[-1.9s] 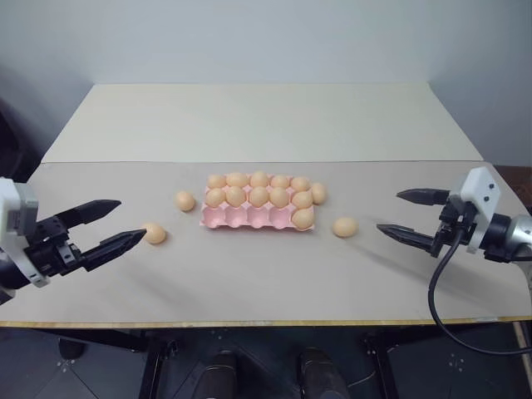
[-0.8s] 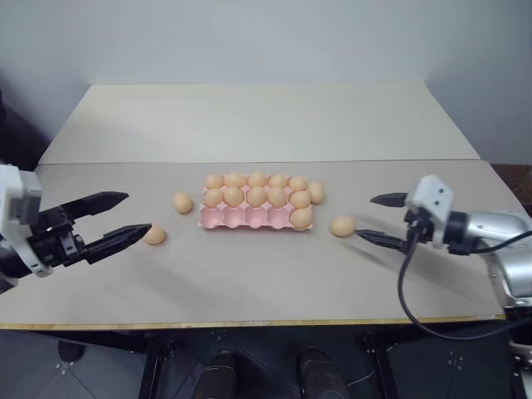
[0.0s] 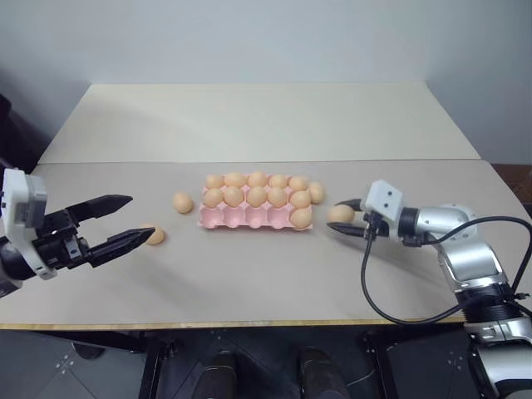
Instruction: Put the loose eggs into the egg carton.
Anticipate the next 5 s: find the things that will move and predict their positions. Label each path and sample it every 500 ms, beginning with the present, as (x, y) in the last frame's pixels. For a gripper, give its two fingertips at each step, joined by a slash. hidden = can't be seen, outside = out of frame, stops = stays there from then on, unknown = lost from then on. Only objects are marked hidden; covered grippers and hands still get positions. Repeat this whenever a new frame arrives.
brown egg: (341, 214) (279, 213) (279, 216) (277, 216) (277, 216) (274, 216) (274, 216) (274, 216) (275, 215) stops
brown egg: (316, 193) hidden (318, 194) (315, 194) (315, 194) (313, 192) (335, 180) (257, 184) (256, 194) (254, 204) (256, 213)
left gripper: (133, 198)/(155, 229) (136, 199)/(158, 229) (124, 204)/(147, 233) (121, 205)/(144, 233) (124, 203)/(147, 231) (124, 201)/(148, 229) (121, 200)/(146, 229) (129, 197)/(152, 225) (120, 203)/(144, 230) (111, 208)/(136, 235) (102, 211)/(132, 232)
right gripper: (334, 205)/(326, 224) (276, 195)/(265, 219) (363, 194)/(344, 225) (365, 196)/(347, 225) (333, 187)/(319, 213) (317, 183)/(306, 202) (339, 173)/(325, 189) (261, 173)/(247, 196) (298, 181)/(283, 209) (336, 189)/(320, 221) (367, 193)/(349, 229)

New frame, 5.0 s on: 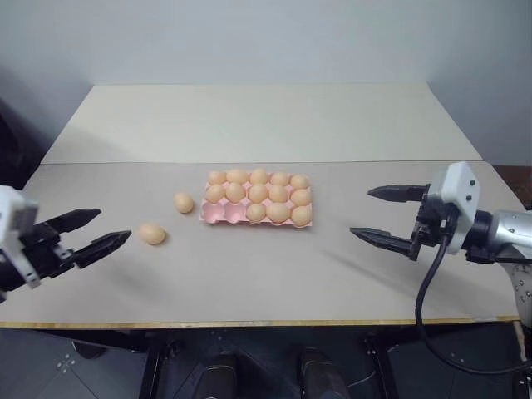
brown egg: (151, 234) (150, 232) (151, 231) (194, 220) (236, 209) stops
brown egg: (184, 203) (184, 203) (184, 203) (185, 202) (187, 201) (187, 201) (187, 201) (189, 201) (189, 199) (192, 184) (206, 174)
left gripper: (102, 211)/(132, 232) (124, 216)/(152, 231) (144, 220)/(171, 231) (188, 205)/(214, 221) (232, 190)/(257, 210) (166, 198)/(193, 222) (106, 207)/(135, 234) (148, 188)/(178, 199) (172, 188)/(200, 188) (182, 175)/(208, 179) (201, 165)/(226, 175)
right gripper: (367, 193)/(349, 229) (364, 187)/(345, 225) (362, 182)/(343, 222) (359, 179)/(338, 219) (357, 176)/(334, 217) (361, 180)/(340, 218) (366, 185)/(345, 219) (367, 179)/(345, 213) (367, 181)/(344, 216) (368, 175)/(344, 211) (369, 170)/(343, 207)

